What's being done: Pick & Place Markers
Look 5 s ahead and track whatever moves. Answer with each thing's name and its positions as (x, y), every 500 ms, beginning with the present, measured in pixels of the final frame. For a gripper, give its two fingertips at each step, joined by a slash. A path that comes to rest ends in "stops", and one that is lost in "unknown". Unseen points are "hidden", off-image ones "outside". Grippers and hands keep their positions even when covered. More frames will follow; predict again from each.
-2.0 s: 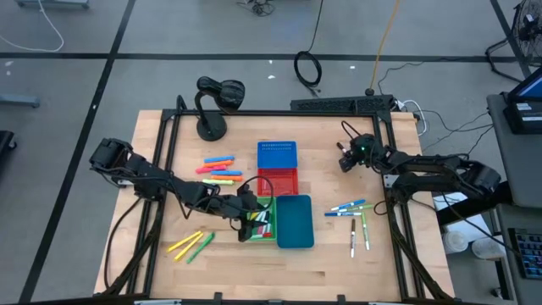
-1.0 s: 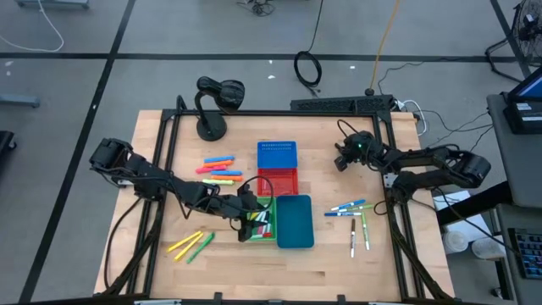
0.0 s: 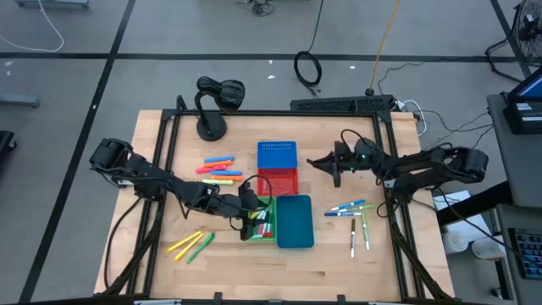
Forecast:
white marker with dark green cap: (310, 162) (299, 190) (294, 208) (292, 209) (290, 210) (289, 211) (287, 212) (275, 215) (259, 218) stops
robot's left gripper: (269, 206)/(270, 220) (282, 192)/(285, 206) (290, 193)/(291, 209) (300, 204)/(299, 220) (299, 206)/(299, 217) (300, 211)/(300, 212) (300, 212)/(299, 214) (275, 219)/(275, 220) (261, 224)/(262, 225) (260, 223)/(262, 232) (266, 217)/(266, 229)
robot's right gripper: (312, 164)/(312, 163) (301, 191)/(301, 190) (300, 208)/(299, 206) (289, 212)/(288, 210) (289, 213)/(289, 211) (289, 212)/(288, 211) (289, 214)/(287, 207) (306, 200)/(304, 187) (314, 191)/(313, 180) stops

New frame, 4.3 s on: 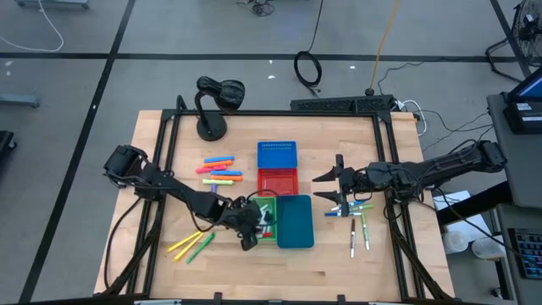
robot's left gripper: (260, 224)/(262, 230) (264, 220)/(265, 230) (253, 221)/(253, 234) (237, 201)/(238, 212) (234, 177)/(237, 186) (239, 204)/(236, 215) (230, 187)/(228, 198) (216, 183)/(213, 194) stops
robot's right gripper: (314, 191)/(313, 180) (314, 192)/(313, 181) (321, 200)/(319, 189) (323, 203)/(320, 191) (322, 202)/(320, 191) (323, 204)/(321, 193) (326, 214)/(323, 203) (336, 234)/(330, 223) (324, 236)/(324, 226) (364, 231)/(369, 225) (362, 232)/(367, 229)

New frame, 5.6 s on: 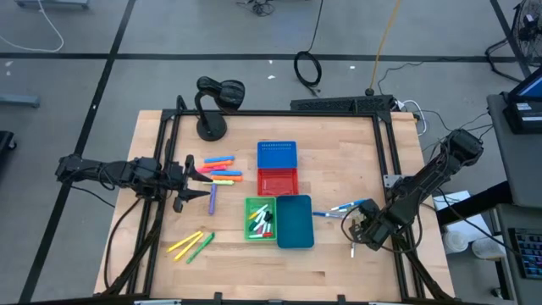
thin light green marker: (362, 230) (363, 230) (364, 236) (344, 243) (322, 228) (303, 219) (295, 221) (294, 215) (294, 224) (292, 229) (291, 230)
robot's right gripper: (370, 223)/(371, 223) (369, 230)/(369, 229) (364, 237)/(364, 237) (343, 245)/(343, 244) (319, 232)/(319, 231) (300, 219)/(300, 218) (292, 225)/(291, 224) (292, 214)/(293, 212) (293, 224)/(294, 220) (311, 232)/(310, 225) (326, 221)/(328, 211)

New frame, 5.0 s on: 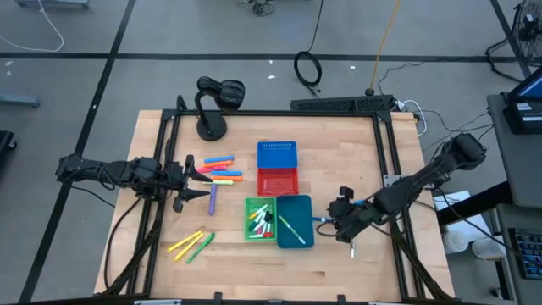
thin dark blue marker: (328, 220) (328, 220) (328, 220) (330, 219) (332, 218) (329, 220) (305, 229) (299, 227) (304, 223) stops
thin brown marker: (352, 238) (352, 238) (352, 238) (357, 241) (363, 243) (369, 247) (379, 256) (384, 259) stops
robot's right gripper: (326, 221)/(328, 211) (324, 225)/(325, 216) (334, 223)/(335, 217) (335, 221)/(335, 220) (335, 223)/(335, 222) (327, 221)/(327, 220) (298, 236)/(298, 235) (290, 221)/(291, 220) (293, 220)/(294, 218) (290, 225)/(293, 219) (298, 249)/(298, 241)

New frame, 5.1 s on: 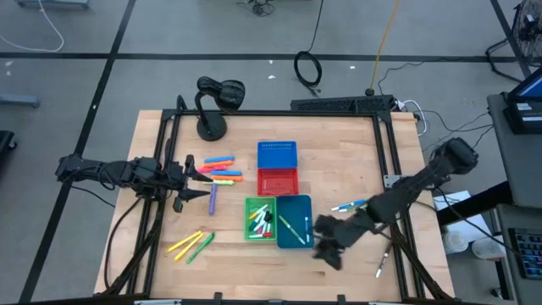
thin brown marker: (384, 259) (384, 259) (388, 260) (390, 260) (373, 253) (346, 241) (319, 229) (313, 227) stops
thin light blue marker: (348, 205) (348, 205) (348, 205) (348, 205) (348, 204) (349, 203) (349, 201) (349, 180) (349, 174) stops
thin light green marker: (357, 208) (357, 208) (357, 208) (357, 208) (357, 207) (357, 206) (357, 204) (357, 190) (355, 182) stops
robot's right gripper: (314, 260)/(315, 253) (380, 267)/(384, 265) (384, 255)/(384, 255) (395, 268)/(395, 268) (401, 260)/(401, 260) (383, 250)/(383, 250) (349, 220)/(349, 220) (340, 201)/(341, 200) (344, 159)/(352, 154) (339, 170)/(344, 163) (342, 176)/(347, 169)

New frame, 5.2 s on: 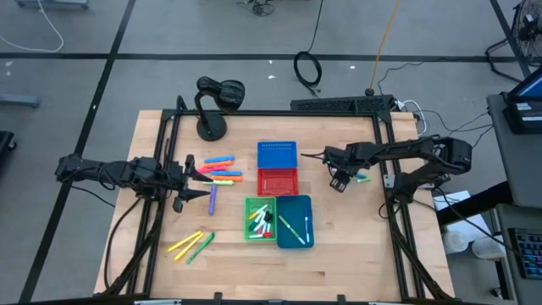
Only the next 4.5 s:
thin light blue marker: (349, 174) (347, 178) (325, 173) (306, 209) (298, 217) (292, 216) stops
thin light green marker: (355, 181) (343, 204) (317, 208) stops
robot's right gripper: (345, 181)/(349, 175) (346, 178)/(346, 177) (322, 168)/(322, 168) (300, 205)/(300, 204) (289, 218)/(290, 217) (291, 217)/(293, 210) (311, 273)/(307, 266) (318, 257)/(318, 257) (310, 245)/(310, 245) (316, 235)/(316, 235)

